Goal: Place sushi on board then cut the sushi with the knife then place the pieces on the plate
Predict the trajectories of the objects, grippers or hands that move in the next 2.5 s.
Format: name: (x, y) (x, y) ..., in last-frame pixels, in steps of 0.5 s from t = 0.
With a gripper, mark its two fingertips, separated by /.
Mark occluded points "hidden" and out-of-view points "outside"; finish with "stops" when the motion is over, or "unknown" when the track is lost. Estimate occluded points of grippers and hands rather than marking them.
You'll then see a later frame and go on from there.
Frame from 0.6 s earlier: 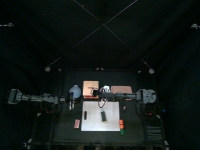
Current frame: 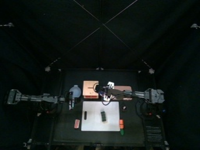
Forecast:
red knife: hidden (97, 96) (101, 102) (101, 105) (101, 107) (102, 110)
left gripper: (81, 101)/(81, 100) (80, 101)/(80, 99) (83, 101)/(83, 100) (87, 105)/(87, 102) (90, 109)/(90, 104) (93, 113)/(93, 106)
right gripper: (102, 93)/(102, 92) (101, 98)/(102, 96) (107, 103)/(107, 102) (107, 106)/(107, 104) (106, 108)/(107, 106) (106, 110)/(106, 108)

